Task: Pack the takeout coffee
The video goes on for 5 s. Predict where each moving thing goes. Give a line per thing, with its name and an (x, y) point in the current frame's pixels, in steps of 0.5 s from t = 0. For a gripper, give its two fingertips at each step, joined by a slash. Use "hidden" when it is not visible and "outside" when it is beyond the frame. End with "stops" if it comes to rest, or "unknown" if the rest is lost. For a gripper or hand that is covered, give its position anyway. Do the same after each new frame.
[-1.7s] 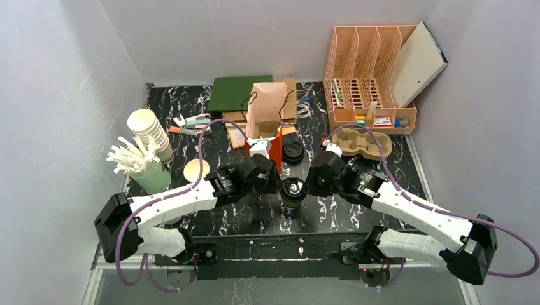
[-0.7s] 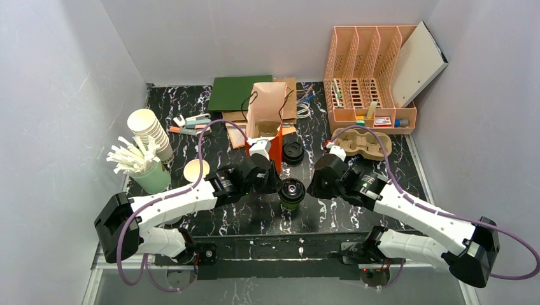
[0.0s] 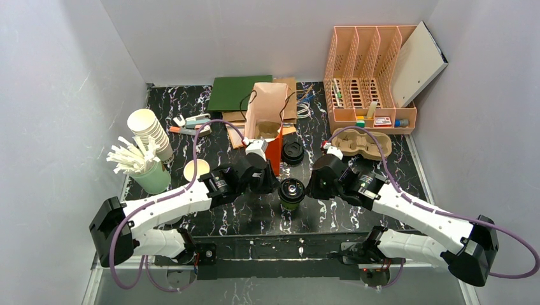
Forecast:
green coffee cup with black lid: (291, 194) (292, 193) (292, 193) (293, 192) (294, 189) (301, 183) (310, 177) (313, 176) (312, 177) stops
left gripper: (276, 176)/(275, 191) (276, 176)/(276, 191) (277, 176)/(276, 191) (277, 175)/(277, 190) (278, 174)/(277, 189) (280, 175)/(280, 191) (283, 177)/(283, 195) (279, 177)/(279, 195) (272, 176)/(272, 194) (265, 176)/(264, 193) (258, 175)/(256, 192)
right gripper: (310, 181)/(307, 195) (310, 181)/(307, 195) (310, 181)/(307, 195) (310, 181)/(307, 195) (310, 183)/(308, 200) (313, 174)/(309, 196) (317, 157)/(312, 185) (318, 153)/(315, 182) (317, 155)/(317, 182) (316, 157)/(320, 183) (315, 158)/(323, 184)

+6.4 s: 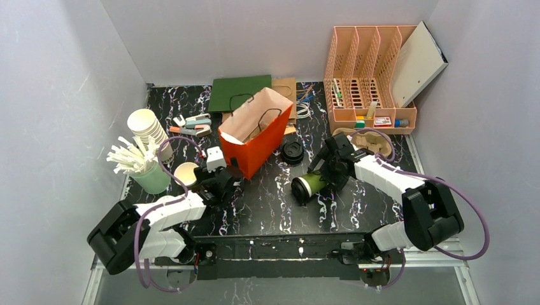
green coffee cup with black lid: (310, 185) (310, 187) (309, 188) (309, 190) (309, 192) (309, 193) (309, 195) (309, 197) (310, 201) (311, 204) (313, 208)
left gripper: (239, 173)/(235, 189) (246, 178)/(244, 194) (253, 183)/(253, 200) (261, 188)/(261, 206) (268, 193)/(270, 211) (275, 198)/(279, 217) (283, 203)/(287, 222) (287, 205)/(291, 225) stops
right gripper: (313, 163)/(330, 185) (313, 166)/(330, 187) (312, 168)/(329, 190) (311, 170)/(329, 192) (311, 173)/(329, 194) (310, 175)/(329, 196) (310, 178)/(328, 198) (310, 177)/(326, 198) (312, 174)/(323, 196) (313, 171)/(319, 194) (315, 168)/(315, 191)

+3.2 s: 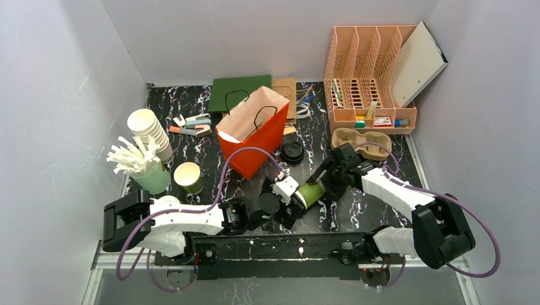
green coffee cup with black lid: (309, 195) (310, 199) (311, 202) (312, 206) (313, 209) (315, 210) (318, 196) (317, 193) (316, 190) stops
left gripper: (286, 206)/(291, 225) (287, 205)/(291, 226) (288, 205)/(292, 227) (289, 205)/(292, 228) (290, 205)/(292, 228) (290, 201)/(293, 225) (290, 178)/(293, 204) (292, 177)/(296, 203) (292, 177)/(297, 203) (292, 176)/(301, 201) (302, 174)/(305, 201)
right gripper: (310, 179)/(328, 199) (311, 176)/(325, 197) (312, 173)/(321, 195) (314, 170)/(317, 193) (315, 167)/(314, 190) (317, 164)/(311, 188) (321, 161)/(315, 185) (322, 159)/(318, 183) (327, 155)/(323, 179) (337, 152)/(331, 173) (337, 154)/(330, 175)

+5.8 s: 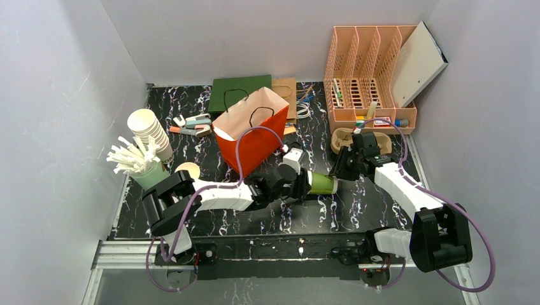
green coffee cup with black lid: (319, 184) (314, 188) (306, 188) (298, 182) (290, 175) (287, 177) (285, 177) (284, 179) (286, 178) (292, 174) (300, 173)
left gripper: (306, 170)/(305, 197) (315, 170)/(302, 187) (315, 179)/(295, 186) (309, 173)/(288, 181) (304, 167)/(281, 176) (287, 168)/(275, 184) (275, 171)/(271, 189) (270, 170)/(269, 188) (271, 165)/(270, 182) (278, 159)/(277, 175) (286, 155)/(284, 172)
right gripper: (340, 154)/(332, 175) (332, 156)/(324, 176) (335, 155)/(328, 176) (336, 153)/(330, 174) (337, 150)/(332, 171) (327, 149)/(314, 168) (308, 144)/(296, 161) (296, 143)/(286, 159) (296, 145)/(285, 162) (301, 150)/(288, 165) (306, 153)/(292, 169)

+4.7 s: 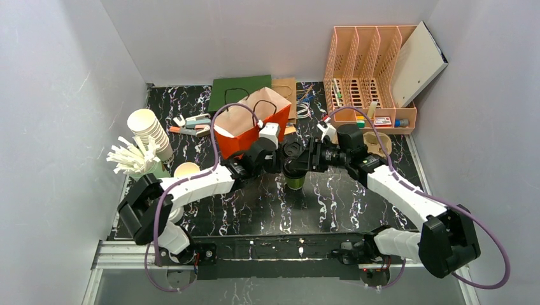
green coffee cup with black lid: (294, 173) (304, 173) (310, 175) stops
left gripper: (282, 156)/(281, 172) (288, 155)/(286, 172) (290, 155)/(288, 172) (291, 161)/(288, 177) (289, 178)/(287, 193) (289, 173)/(286, 186) (294, 172)/(289, 185) (296, 173)/(290, 186) (295, 172)/(289, 183) (294, 169)/(289, 180) (294, 166)/(289, 177)
right gripper: (303, 152)/(290, 167) (309, 154)/(295, 171) (319, 152)/(308, 171) (328, 146)/(318, 163) (336, 144)/(323, 159) (339, 152)/(323, 167) (337, 152)/(321, 167) (331, 146)/(316, 161) (330, 147)/(314, 162) (331, 150)/(314, 166) (334, 152)/(317, 168)

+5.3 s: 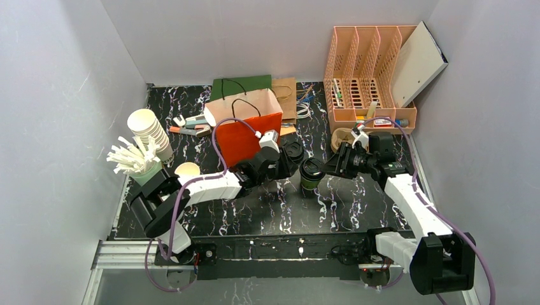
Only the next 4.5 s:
left gripper: (294, 163)/(289, 175) (294, 167)/(288, 177) (298, 170)/(291, 180) (299, 170)/(293, 180) (301, 170)/(294, 180) stops
right gripper: (336, 153)/(319, 169) (334, 144)/(319, 159) (331, 145)/(317, 160) (323, 147)/(315, 165) (314, 150)/(313, 168) (309, 152)/(312, 172) stops

